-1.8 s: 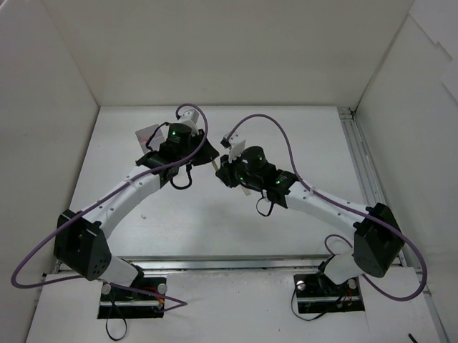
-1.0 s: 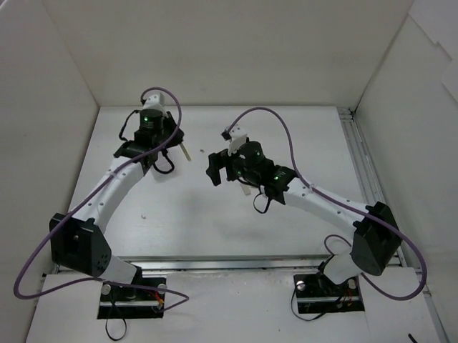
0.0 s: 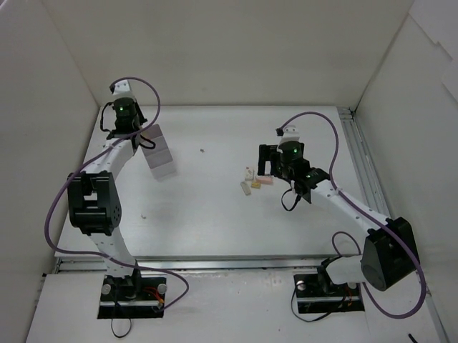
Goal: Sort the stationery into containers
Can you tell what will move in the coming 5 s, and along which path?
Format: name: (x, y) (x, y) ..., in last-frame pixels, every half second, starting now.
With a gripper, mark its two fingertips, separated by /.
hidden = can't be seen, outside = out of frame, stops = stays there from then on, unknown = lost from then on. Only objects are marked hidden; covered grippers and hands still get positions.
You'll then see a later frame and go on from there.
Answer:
grey-white eraser: (245, 188) (245, 188) (245, 188) (245, 188) (245, 188) (245, 188) (244, 188) (231, 186) hidden hidden hidden
robot's left gripper: (135, 112)/(136, 112) (138, 116)/(139, 115) (131, 127)/(152, 117) (181, 141)/(203, 137) (232, 179)/(253, 182) (235, 184)/(252, 185) (239, 187)/(246, 188) (227, 183)/(229, 183) (158, 144)/(160, 143) (147, 146)/(149, 145) (154, 149)/(155, 148)
robot's right gripper: (260, 163)/(284, 162) (261, 166)/(285, 164) (262, 166)/(286, 164) (282, 166)/(306, 171) (292, 173)/(316, 180) (291, 177)/(316, 183) (291, 177)/(315, 184) (287, 179)/(311, 184) (277, 177)/(300, 180) stops

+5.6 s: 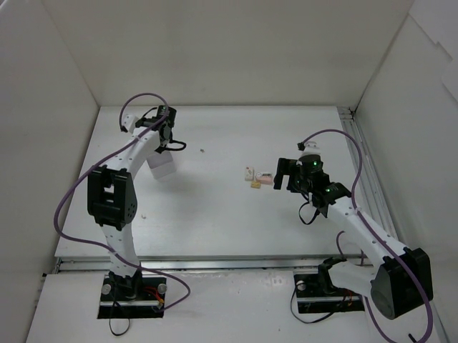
robot's left gripper: (157, 147)/(158, 146) (159, 149)/(159, 147) (158, 150)/(159, 148) (157, 147)/(158, 145) (156, 144)/(157, 142) (156, 148)/(156, 144) (162, 150)/(164, 141) (200, 140)/(222, 132) (239, 174)/(259, 183) (242, 176)/(262, 185) (246, 180)/(263, 187)
robot's right gripper: (275, 179)/(299, 181) (276, 180)/(300, 182) (276, 180)/(300, 182) (276, 181)/(300, 182) (276, 182)/(299, 183) (276, 183)/(299, 184) (275, 183)/(299, 184) (282, 179)/(306, 182) (294, 177)/(318, 183) (294, 178)/(318, 185) (301, 175)/(325, 185)

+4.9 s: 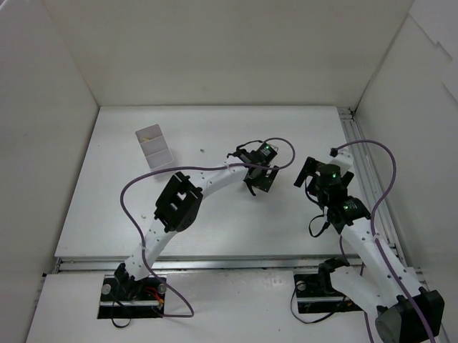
robot's left gripper: (245, 180)/(263, 188) (250, 182)/(259, 186) (254, 186)/(258, 188) (227, 174)/(232, 176) (158, 157)/(163, 155) (150, 148)/(154, 147) (147, 152)/(162, 148) (164, 142)/(188, 139) (216, 157)/(239, 158) (236, 167)/(257, 166) (237, 169)/(251, 167)

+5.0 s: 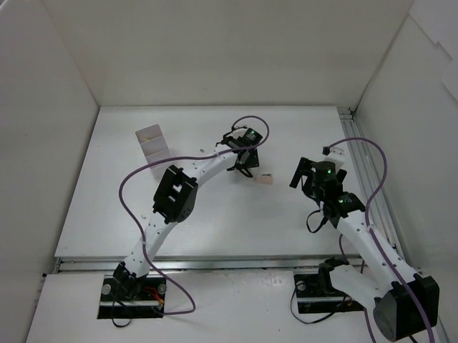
white staple box: (248, 172) hidden (230, 174) hidden hidden (167, 159) (167, 159) (167, 160) hidden hidden hidden
robot's left gripper: (237, 169)/(251, 166) (240, 174)/(253, 173) (229, 173)/(234, 173) (150, 161)/(154, 159) (159, 165)/(163, 162) (162, 163)/(165, 160) (162, 164)/(164, 160) (161, 164)/(163, 159) (159, 167)/(166, 152) (206, 150)/(229, 149) (260, 175)/(271, 195)

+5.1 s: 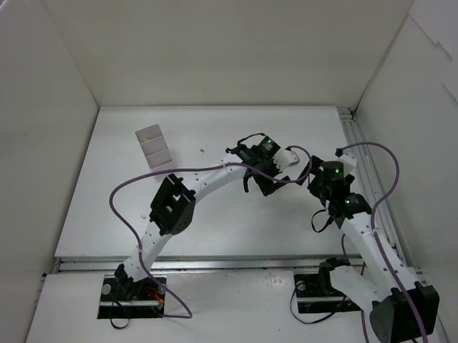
pink mini stapler: hidden hidden (263, 179) (254, 177) (186, 153) (172, 160) (165, 157) (164, 157) hidden hidden hidden
robot's left gripper: (262, 172)/(272, 192) (256, 168)/(267, 186) (263, 172)/(270, 184) (257, 175)/(260, 178) (184, 148)/(190, 149) (169, 159)/(174, 156) (161, 159)/(164, 154) (158, 158)/(160, 153) (160, 160)/(161, 155) (160, 164)/(161, 159) (159, 164)/(160, 159)

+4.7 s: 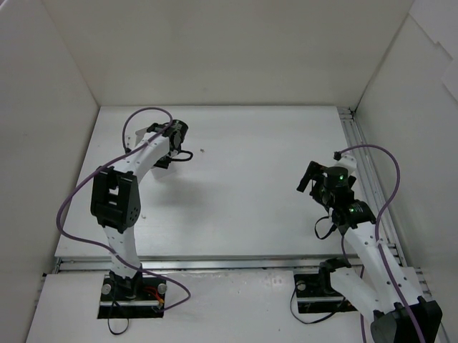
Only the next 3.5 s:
robot's left gripper: (159, 164)/(159, 159) (159, 165)/(159, 160) (159, 165)/(160, 160) (159, 166)/(160, 159) (160, 169)/(161, 151) (163, 161)/(167, 137) (171, 171)/(196, 164) (142, 187)/(169, 181)
robot's right gripper: (302, 181)/(326, 190) (301, 181)/(325, 189) (300, 181)/(323, 189) (298, 182)/(321, 190) (293, 184)/(316, 190) (288, 184)/(311, 190) (296, 178)/(319, 184) (301, 179)/(324, 186)

